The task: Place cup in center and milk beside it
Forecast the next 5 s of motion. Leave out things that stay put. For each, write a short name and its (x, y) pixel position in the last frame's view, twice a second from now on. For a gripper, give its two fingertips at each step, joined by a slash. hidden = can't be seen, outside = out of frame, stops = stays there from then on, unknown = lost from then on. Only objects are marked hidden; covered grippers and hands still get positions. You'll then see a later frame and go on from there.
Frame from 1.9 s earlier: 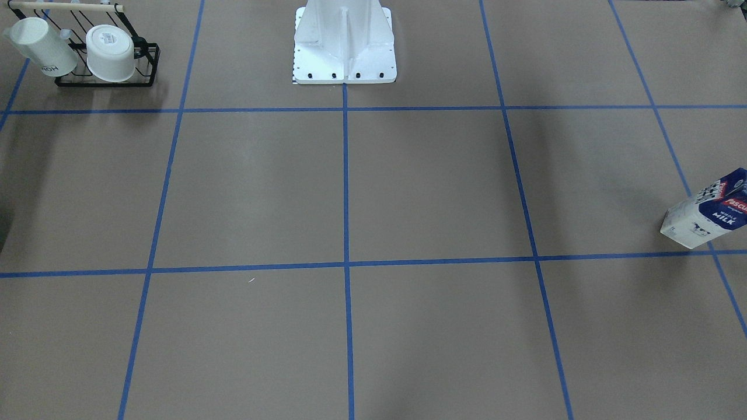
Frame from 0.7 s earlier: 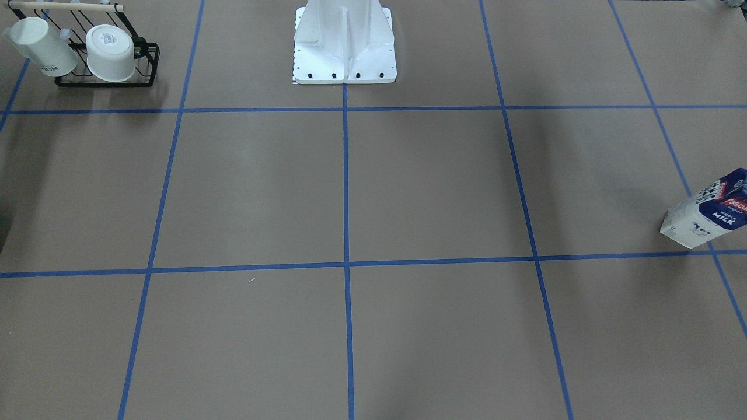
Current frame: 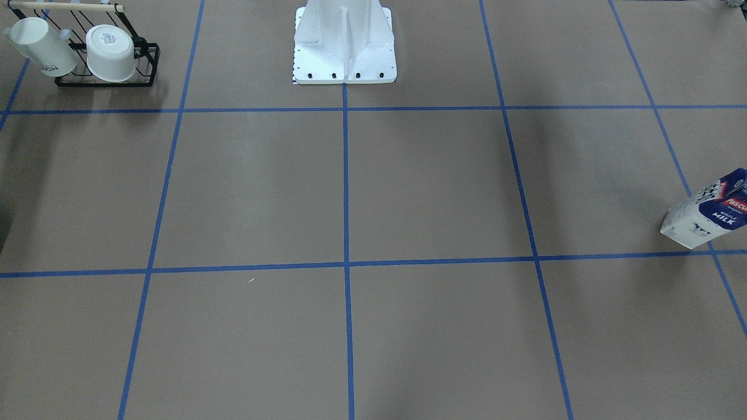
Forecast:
white cup with handle: hidden hidden hidden hidden hidden hidden hidden (1, 249) (0, 260) (81, 269) (204, 272)
robot's right gripper: outside outside outside outside outside outside outside outside outside outside (162, 282)/(159, 282)

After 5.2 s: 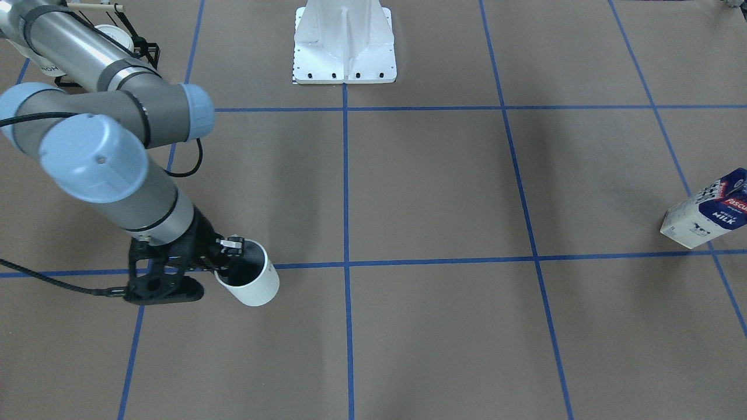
white cup with handle: (247, 273) (284, 267) (320, 262) (331, 260) stops
robot's left gripper: outside outside outside outside outside outside outside/(745, 174) outside/(732, 177) outside/(727, 183) outside/(718, 187) outside/(718, 190)
robot's right gripper: (219, 273)/(216, 273) (296, 263)/(294, 263) (315, 256)/(313, 256) (324, 252)/(301, 255) (316, 252)/(266, 259) (216, 257)/(164, 261) (140, 253)/(85, 258) (132, 251)/(77, 255) (132, 249)/(76, 253) (133, 249)/(77, 253) (133, 241)/(77, 245)

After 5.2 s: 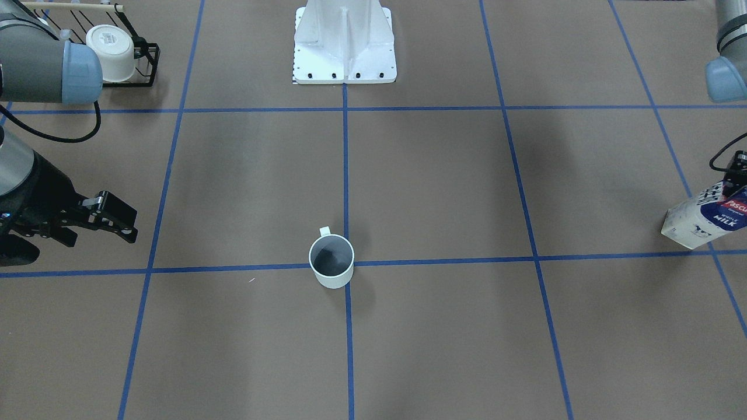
blue and white milk carton: (710, 211) (684, 216) (658, 220) (564, 222) (471, 230) (408, 243) (389, 244) (386, 243) stops
robot's left gripper: outside/(721, 194) (739, 204)/(713, 193) (719, 211)/(690, 200) (588, 211)/(562, 205) (487, 217)/(462, 214) (430, 227)/(405, 226) (409, 229)/(385, 227) (404, 229)/(379, 227) (407, 230)/(370, 228) (407, 227)/(358, 227) (425, 211)/(376, 212)
robot's right gripper: (133, 238)/(77, 242) (133, 236)/(77, 240) (131, 230)/(75, 234) (125, 214)/(70, 219) (122, 208)/(67, 213) (121, 204)/(67, 209) (120, 201)/(66, 206) (119, 201)/(65, 206) (112, 197)/(58, 202) (102, 195)/(48, 199) (87, 201)/(32, 201)

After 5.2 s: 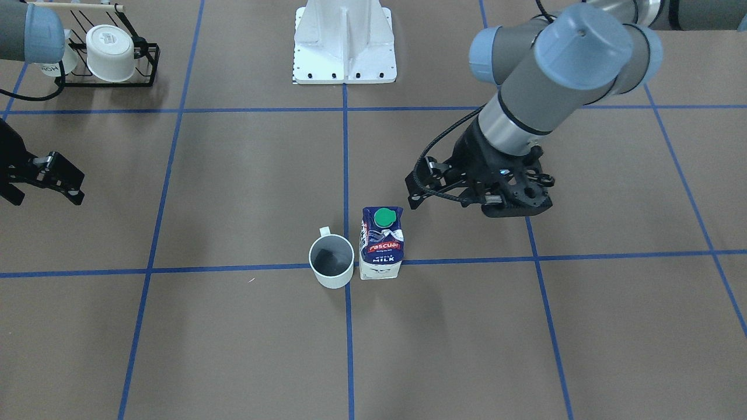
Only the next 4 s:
robot's left gripper: (455, 203)/(408, 204) (585, 196)/(539, 190) (716, 169)/(671, 162) outside/(714, 161) outside/(736, 160) outside outside stops
robot's right gripper: (79, 201)/(24, 202) (7, 203)/outside outside outside outside outside outside outside outside

